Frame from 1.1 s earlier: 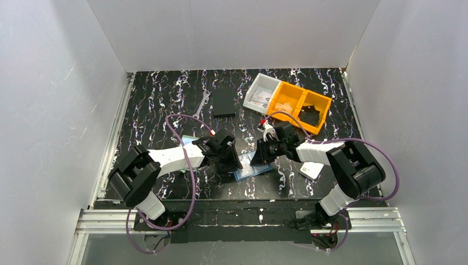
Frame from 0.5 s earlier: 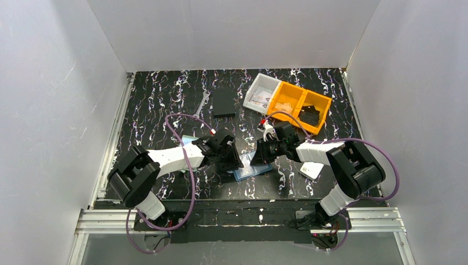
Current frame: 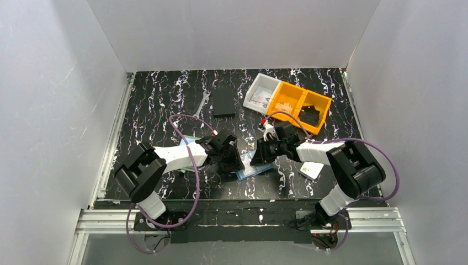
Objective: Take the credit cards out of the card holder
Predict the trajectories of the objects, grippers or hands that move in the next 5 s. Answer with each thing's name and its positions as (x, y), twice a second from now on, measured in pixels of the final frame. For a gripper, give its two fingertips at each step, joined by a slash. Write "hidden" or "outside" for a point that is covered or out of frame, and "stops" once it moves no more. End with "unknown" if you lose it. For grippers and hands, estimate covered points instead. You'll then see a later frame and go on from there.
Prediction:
robot's right gripper: (250, 163)/(253, 162) (250, 163)/(253, 162) (251, 162)/(253, 162) (251, 162)/(253, 161) (251, 162)/(254, 161) (251, 162)/(254, 161) (251, 162)/(254, 161) (251, 161)/(254, 161) (253, 160)/(254, 161) (257, 157)/(257, 157) (255, 154)/(255, 154)

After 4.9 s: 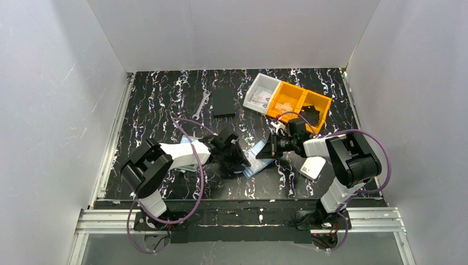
light blue card holder: (255, 160) (254, 156) (255, 151) (255, 148) (256, 146) (256, 143) (257, 141) (257, 142) (257, 144) (255, 146) (252, 150)
robot's left gripper: (243, 168)/(249, 165) (233, 172)/(243, 167) (228, 169)/(240, 163) (237, 160)/(247, 157) (239, 158)/(248, 155) (243, 154)/(249, 152) (248, 149)/(248, 149) (247, 151)/(247, 150) (246, 152)/(246, 151) (243, 153)/(243, 153) (239, 158)/(239, 157)
robot's right gripper: (257, 156)/(257, 156) (255, 153)/(255, 153) (256, 148)/(256, 148) (256, 145)/(256, 145) (257, 142)/(257, 142) (257, 141)/(257, 141) (259, 139)/(259, 139) (259, 140)/(259, 140) (260, 143)/(260, 143) stops

